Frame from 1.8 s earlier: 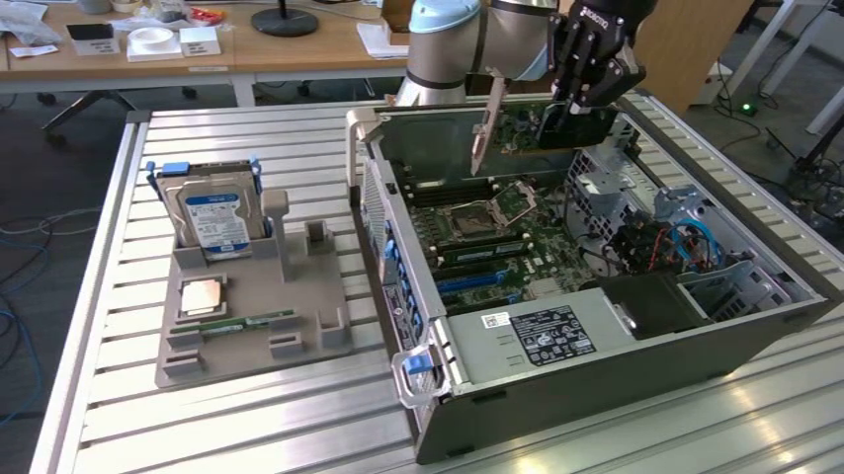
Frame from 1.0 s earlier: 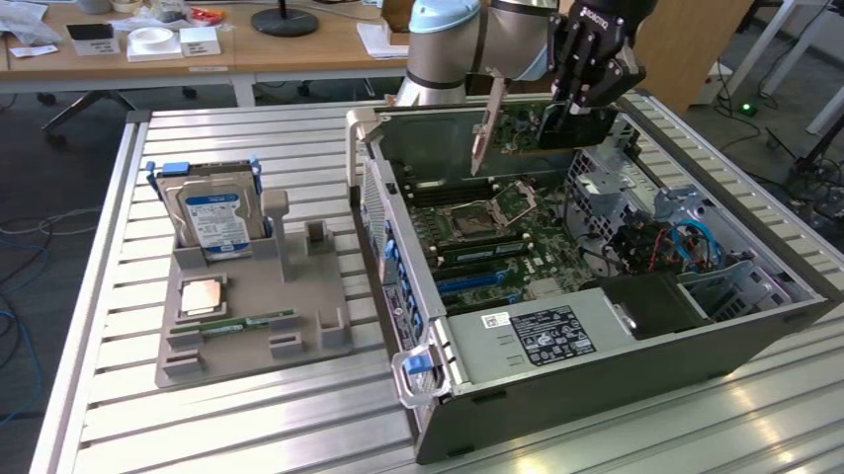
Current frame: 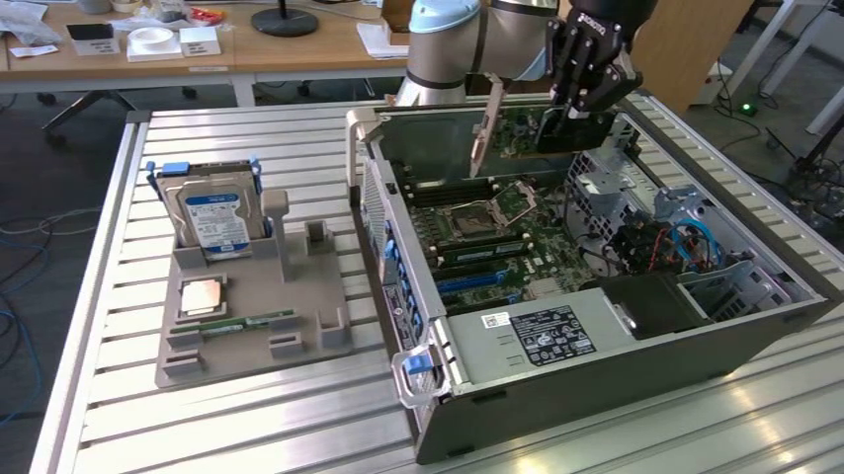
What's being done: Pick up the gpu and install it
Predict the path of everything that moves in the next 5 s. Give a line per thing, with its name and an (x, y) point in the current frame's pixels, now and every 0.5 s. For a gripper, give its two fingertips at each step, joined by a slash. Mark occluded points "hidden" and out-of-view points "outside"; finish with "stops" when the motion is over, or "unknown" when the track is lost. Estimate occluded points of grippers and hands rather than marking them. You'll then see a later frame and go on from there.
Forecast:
graphics card with metal bracket: (542, 130) (540, 135) (539, 139) (538, 142) (536, 146) (534, 151) (531, 155) (529, 158) (526, 162) (524, 166) (522, 171)
gripper: (555, 126)/(562, 134) (553, 130)/(560, 139) (551, 135)/(558, 144) (551, 136)/(558, 145) (549, 141)/(556, 150) (546, 147)/(553, 156) (544, 151)/(551, 159) (542, 153)/(549, 162) (540, 158)/(546, 167) (537, 163)/(544, 172) (535, 168)/(541, 177)

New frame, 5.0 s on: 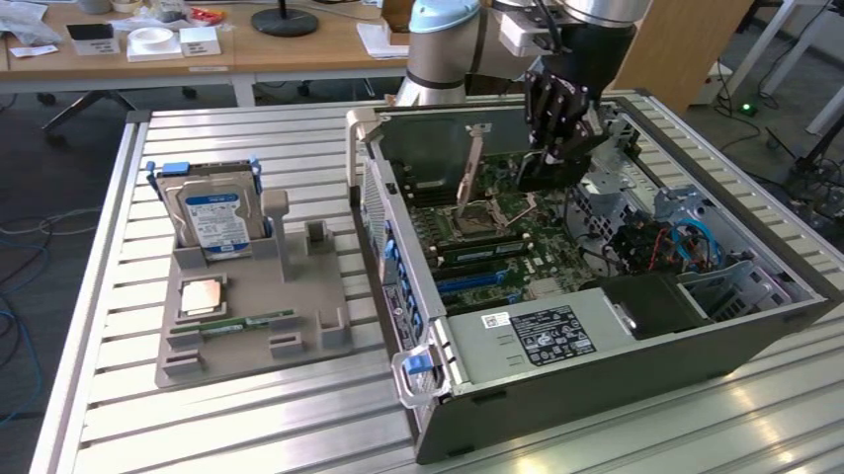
graphics card with metal bracket: (522, 171) (522, 175) (521, 180) (521, 184) (521, 188) (521, 191) (521, 194) (519, 200) (516, 207) (514, 211) (512, 215)
gripper: (535, 168)/(541, 177) (533, 170)/(540, 179) (534, 174)/(541, 183) (534, 178)/(540, 188) (533, 182)/(540, 191) (535, 185)/(541, 194) (535, 190)/(541, 199) (532, 196)/(539, 206) (530, 201)/(536, 211) (527, 206)/(533, 216) (526, 210)/(532, 219)

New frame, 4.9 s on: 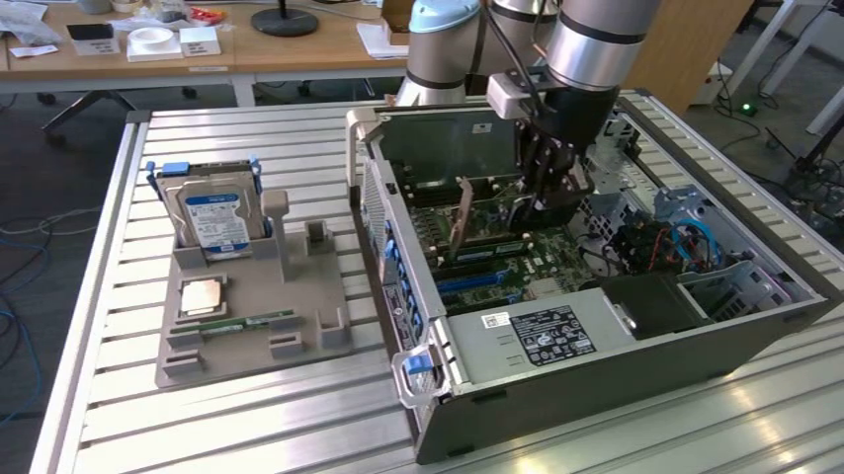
graphics card with metal bracket: (512, 215) (511, 217) (511, 219) (511, 220) (509, 223) (508, 225) (505, 226) (502, 227) (498, 229) stops
gripper: (526, 209)/(532, 219) (525, 211)/(531, 221) (525, 213)/(530, 222) (523, 216)/(529, 225) (522, 218)/(528, 228) (522, 220)/(528, 229) (518, 221)/(524, 230) (514, 221)/(520, 231) (511, 222)/(517, 232) (510, 226)/(516, 235) (510, 230)/(516, 240)

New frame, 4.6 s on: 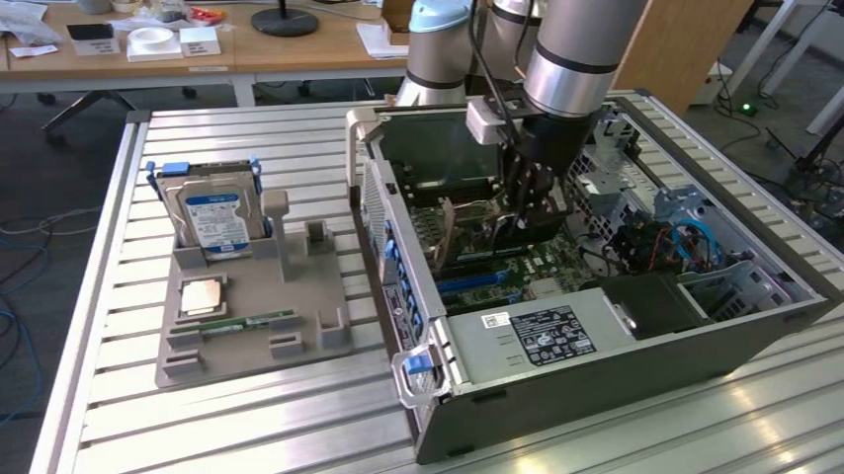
graphics card with metal bracket: (497, 232) (496, 234) (495, 236) (494, 238) (493, 240) (493, 241) (491, 242) stops
gripper: (510, 227)/(516, 236) (510, 231)/(516, 241) (508, 232)/(514, 242) (506, 234)/(512, 244) (505, 237)/(510, 247) (504, 237)/(510, 247) (502, 238)/(507, 248) (499, 239)/(505, 249) stops

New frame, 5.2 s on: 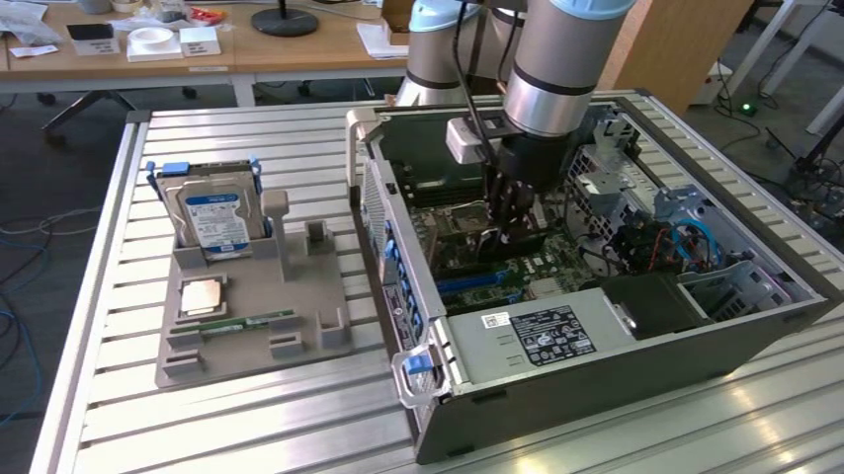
gripper: (495, 240)/(500, 250) (495, 242)/(500, 252) (493, 242)/(498, 253) (492, 243)/(497, 254) (490, 244)/(495, 254) (488, 244)/(493, 255) (487, 246)/(492, 256) (485, 248)/(490, 258) stops

